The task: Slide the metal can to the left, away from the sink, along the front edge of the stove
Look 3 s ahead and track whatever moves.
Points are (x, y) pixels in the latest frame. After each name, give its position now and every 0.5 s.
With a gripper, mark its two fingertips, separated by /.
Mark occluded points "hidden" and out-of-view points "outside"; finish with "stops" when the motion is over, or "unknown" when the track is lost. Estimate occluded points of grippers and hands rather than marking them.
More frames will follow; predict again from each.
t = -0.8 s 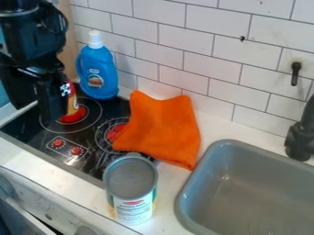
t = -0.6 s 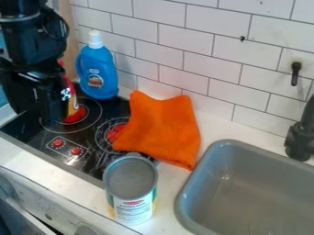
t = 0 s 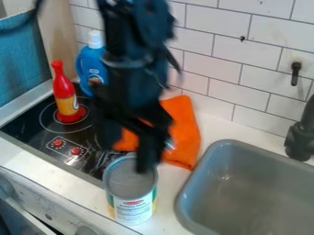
metal can: (130, 189) (130, 189) (130, 189) (110, 182) (63, 163) (44, 156) (41, 155)
black robot gripper: (106, 148)/(142, 172) (163, 204)/(205, 231) (159, 211)/(200, 233) (134, 202)/(172, 221) (85, 172)/(118, 186) (44, 132)/(76, 142) (41, 119)/(71, 128)

